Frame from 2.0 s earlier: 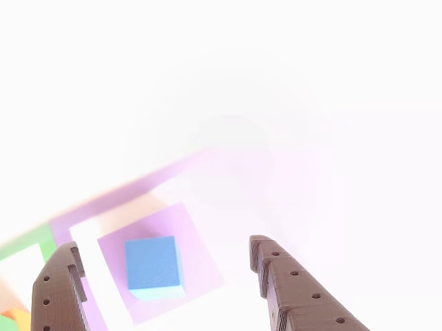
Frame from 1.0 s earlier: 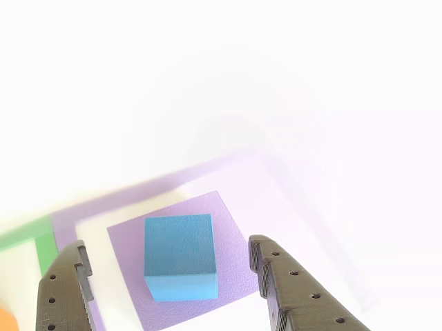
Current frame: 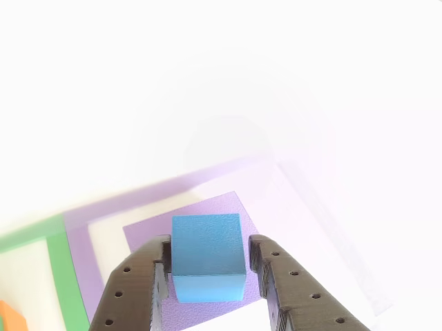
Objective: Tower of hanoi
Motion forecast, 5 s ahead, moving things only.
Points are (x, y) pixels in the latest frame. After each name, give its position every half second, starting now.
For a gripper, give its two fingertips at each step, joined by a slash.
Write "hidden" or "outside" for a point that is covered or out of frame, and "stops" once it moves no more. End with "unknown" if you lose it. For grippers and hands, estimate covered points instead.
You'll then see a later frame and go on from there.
small blue cube: (209, 259) (216, 259) (216, 259) (216, 260) (216, 259) (216, 259) (216, 259) (216, 259) (216, 259) (213, 259) (201, 283)
large purple block: (204, 273) (215, 274) (229, 177) (296, 127) (327, 170) (348, 202) (369, 235) (390, 268) (396, 261) (399, 258) (382, 270)
green block: (1, 325) (3, 323) (80, 245) (183, 150) (196, 199) (200, 232) (204, 265) (208, 298) (211, 290) (212, 288) (202, 305)
robot gripper: (166, 237)/(256, 238) (175, 238)/(256, 238) (175, 238)/(256, 238) (175, 239)/(256, 239) (175, 238)/(256, 238) (175, 238)/(256, 238) (175, 238)/(256, 238) (175, 238)/(256, 238) (175, 238)/(256, 238) (145, 238)/(256, 238) (119, 239)/(256, 238)

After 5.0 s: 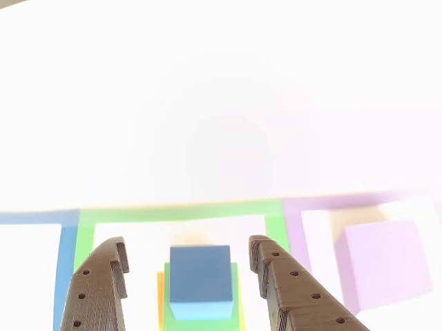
small blue cube: (201, 283) (152, 214) (100, 189) (54, 222) hidden hidden hidden hidden hidden hidden hidden
large purple block: (382, 270) (290, 184) (209, 141) (141, 173) (94, 242) (124, 256) (127, 253) (128, 261) (127, 238) (140, 241) (165, 234)
green block: (202, 305) (155, 225) (105, 193) (61, 224) hidden hidden hidden hidden hidden hidden hidden
robot gripper: (119, 239)/(256, 238) (179, 241)/(256, 238) (184, 241)/(256, 239) (100, 243)/(256, 238) (11, 259)/(256, 238) (8, 260)/(256, 238) (7, 260)/(256, 238) (4, 261)/(256, 238) (8, 260)/(256, 238) (30, 253)/(256, 238) (71, 245)/(259, 238)

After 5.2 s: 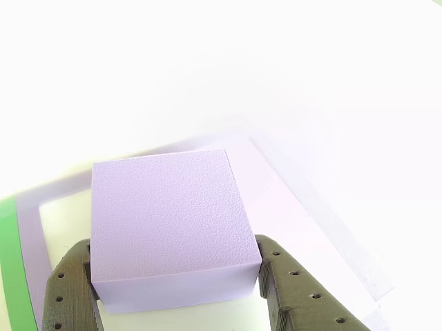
small blue cube: hidden hidden hidden (113, 218) (213, 220) (313, 223) (441, 303) hidden hidden hidden hidden
large purple block: (175, 231) (175, 231) (175, 231) (175, 232) (175, 231) (175, 231) (175, 230) (175, 230) (175, 230) (175, 232) (172, 252)
green block: hidden hidden hidden (120, 222) (213, 224) (305, 226) (434, 304) hidden hidden hidden hidden
robot gripper: (88, 241)/(260, 238) (88, 241)/(260, 238) (88, 242)/(260, 238) (88, 242)/(260, 239) (88, 242)/(260, 238) (88, 241)/(260, 238) (88, 241)/(260, 238) (88, 241)/(260, 237) (88, 241)/(260, 237) (82, 242)/(259, 237) (65, 246)/(256, 237)

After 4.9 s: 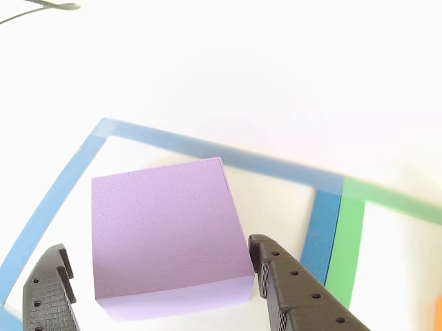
small blue cube: hidden (439, 330) (275, 188) (200, 145) (166, 207) (148, 278) (160, 279) (175, 274) (185, 268) (207, 267) (216, 267)
large purple block: (171, 240) (173, 301) (111, 167) (67, 159) (30, 222) (1, 291) (1, 308) (1, 309) (1, 305) (2, 296) (3, 284)
green block: hidden hidden (269, 193) (200, 153) (170, 219) (155, 296) (165, 306) (179, 305) (188, 300) (202, 300) (210, 298)
robot gripper: (60, 246)/(256, 237) (85, 243)/(256, 238) (184, 239)/(256, 238) (176, 239)/(256, 238) (125, 241)/(256, 238) (76, 243)/(256, 238) (77, 243)/(256, 238) (87, 242)/(256, 238) (116, 239)/(256, 238) (157, 238)/(256, 238) (175, 238)/(256, 238)

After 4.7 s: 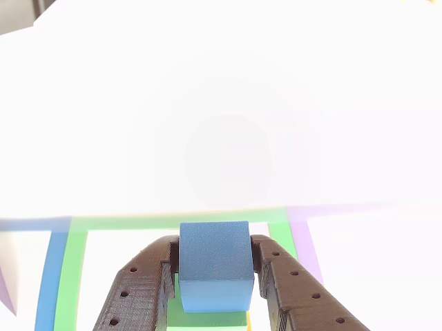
small blue cube: (216, 267) (216, 267) (216, 267) (216, 267) (216, 267) (216, 267) (216, 267) (211, 267) (188, 268) (167, 274) (135, 237)
large purple block: (2, 293) (3, 279) (67, 205) (135, 149) (197, 156) (200, 235) (213, 281) (211, 282) (195, 285) (177, 281) (145, 239)
green block: (207, 299) (212, 297) (242, 227) (283, 180) (356, 220) (421, 317) hidden hidden hidden (380, 328) (333, 273)
robot gripper: (175, 238)/(256, 238) (175, 238)/(256, 238) (175, 238)/(256, 238) (175, 239)/(256, 238) (175, 238)/(256, 238) (175, 238)/(256, 238) (175, 238)/(256, 238) (163, 238)/(256, 238) (118, 239)/(256, 237) (130, 239)/(256, 238) (158, 239)/(256, 238)

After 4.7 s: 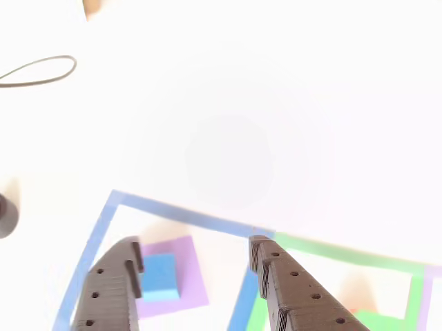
small blue cube: (158, 277) (119, 210) (79, 142) hidden hidden hidden hidden hidden hidden hidden hidden
large purple block: (170, 280) (129, 212) (88, 143) (57, 196) (26, 249) (1, 295) hidden hidden hidden (1, 302) (13, 270)
green block: (380, 328) (301, 236) (222, 144) (203, 194) (184, 244) (168, 281) (160, 266) (163, 275) (192, 271) (203, 270) (203, 270)
robot gripper: (135, 239)/(256, 238) (174, 240)/(256, 238) (212, 241)/(256, 239) (149, 245)/(256, 238) (85, 249)/(256, 238) (35, 252)/(256, 237) (40, 250)/(256, 237) (73, 244)/(256, 237) (126, 239)/(256, 237) (147, 237)/(256, 238) (147, 238)/(256, 238)

